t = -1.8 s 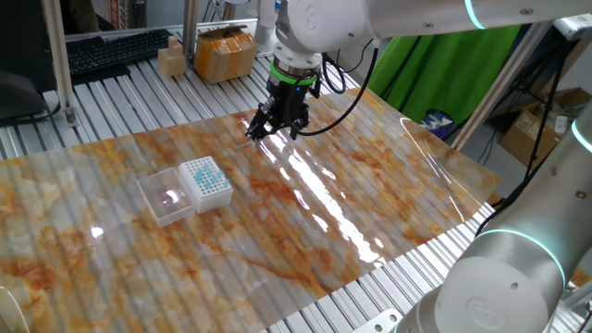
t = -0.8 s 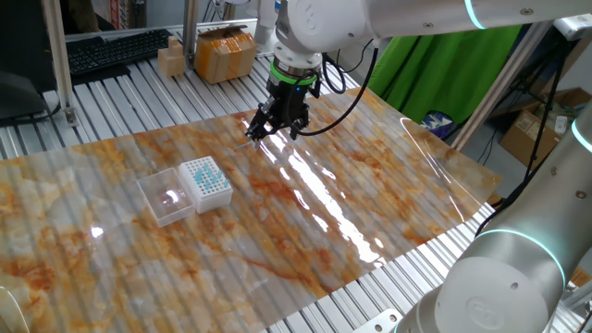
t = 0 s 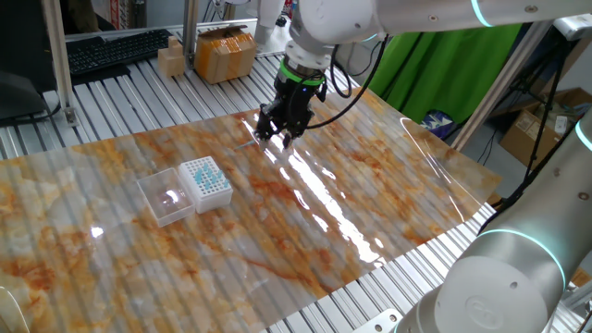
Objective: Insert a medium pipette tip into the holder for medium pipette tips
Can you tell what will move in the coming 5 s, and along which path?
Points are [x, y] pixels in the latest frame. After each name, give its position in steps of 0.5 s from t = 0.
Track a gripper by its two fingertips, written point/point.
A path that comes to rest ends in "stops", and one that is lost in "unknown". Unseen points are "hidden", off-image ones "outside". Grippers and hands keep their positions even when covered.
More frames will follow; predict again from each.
gripper: [260, 148]/[287, 145] [269, 148]/[275, 148] [272, 148]/[272, 148] [272, 149]/[272, 149] [273, 149]/[273, 149] [273, 149]/[273, 149] [273, 149]/[273, 149] [272, 149]/[272, 149] [271, 149]/[271, 149] [266, 143]/[266, 143] [263, 136]/[263, 136]

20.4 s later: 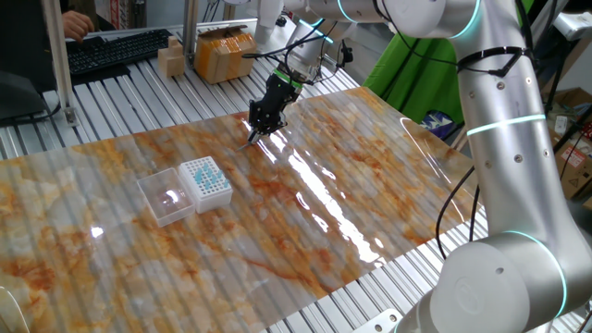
translucent blue pipette tip: [243, 146] [242, 144] [241, 141] [240, 138] [237, 136] [233, 134] [229, 135] [226, 139] [225, 142] [223, 146] [222, 149]
gripper: [251, 141]/[252, 142] [251, 140]/[253, 141] [251, 137]/[252, 138] [247, 134]/[249, 135] [244, 131]/[245, 132] [240, 131]/[242, 132] [236, 132]/[237, 133] [233, 132]/[234, 133] [230, 134]/[232, 136] [230, 137]/[231, 138] [229, 140]/[231, 141]

